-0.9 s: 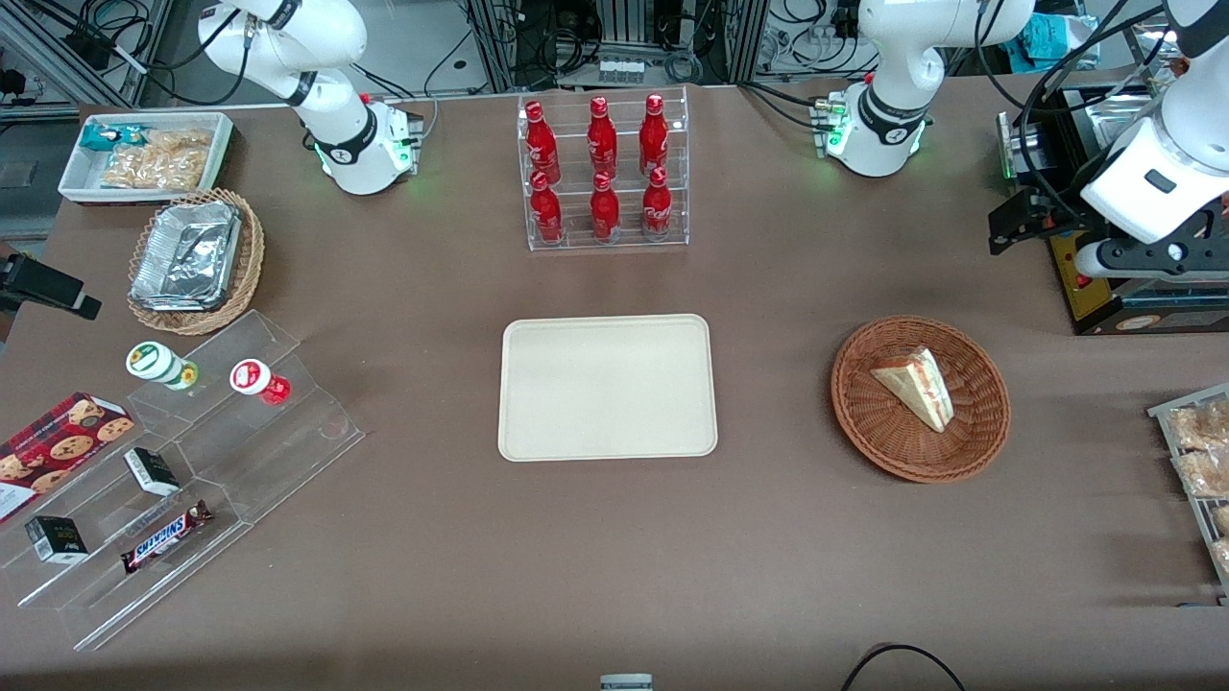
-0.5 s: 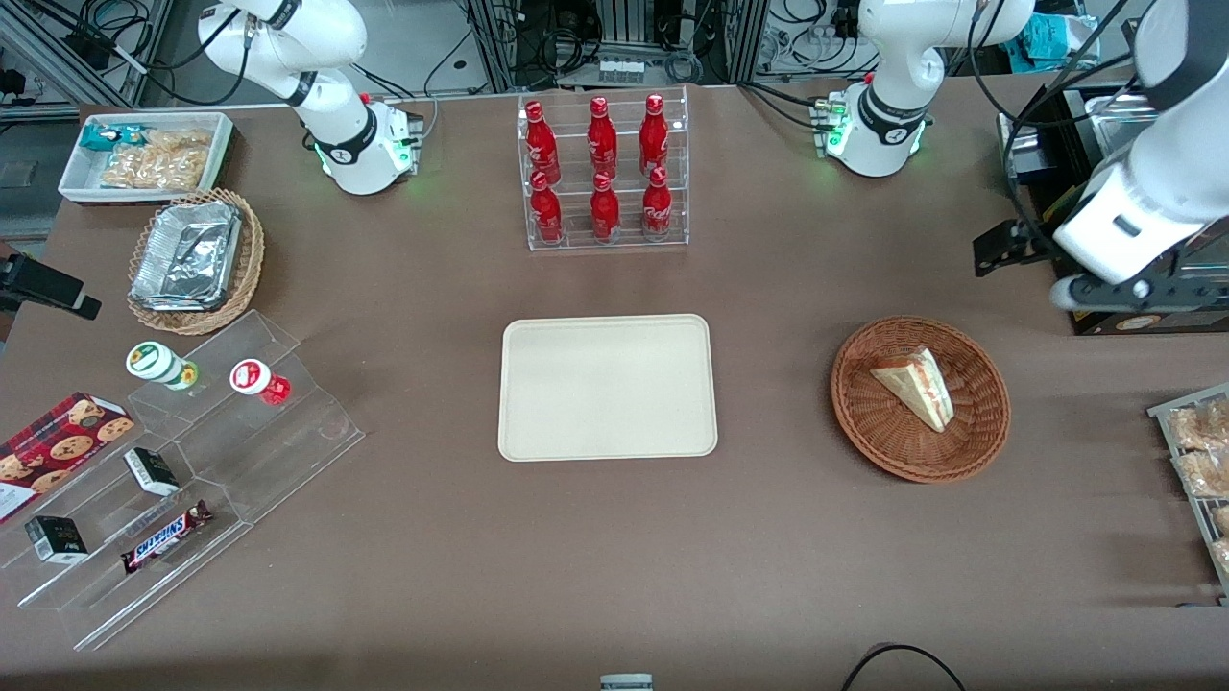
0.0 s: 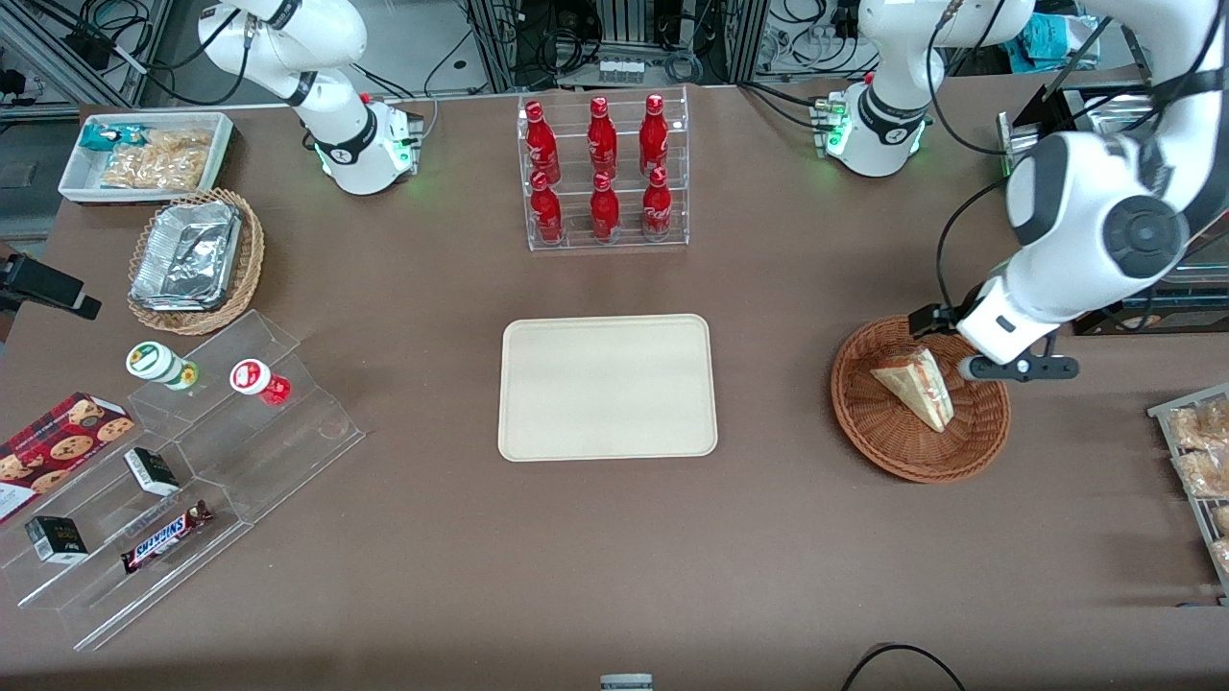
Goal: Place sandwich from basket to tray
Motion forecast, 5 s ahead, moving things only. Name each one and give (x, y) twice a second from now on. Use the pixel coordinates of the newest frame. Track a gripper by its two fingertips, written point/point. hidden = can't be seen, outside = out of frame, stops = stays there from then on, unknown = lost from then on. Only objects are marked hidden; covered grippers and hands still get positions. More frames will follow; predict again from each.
wrapped triangular sandwich: (918, 386) (918, 386) (918, 386) (917, 386) (870, 383) (730, 393) (625, 389) (610, 388) stops
gripper: (917, 335)/(978, 335) (910, 363)/(956, 338) (904, 385)/(937, 350) (906, 380)/(923, 362) (868, 364)/(877, 358) (723, 367)/(731, 366) (614, 363)/(622, 362) (604, 365)/(612, 364) (594, 369)/(618, 367) (592, 336)/(648, 327) (686, 349)/(742, 333)

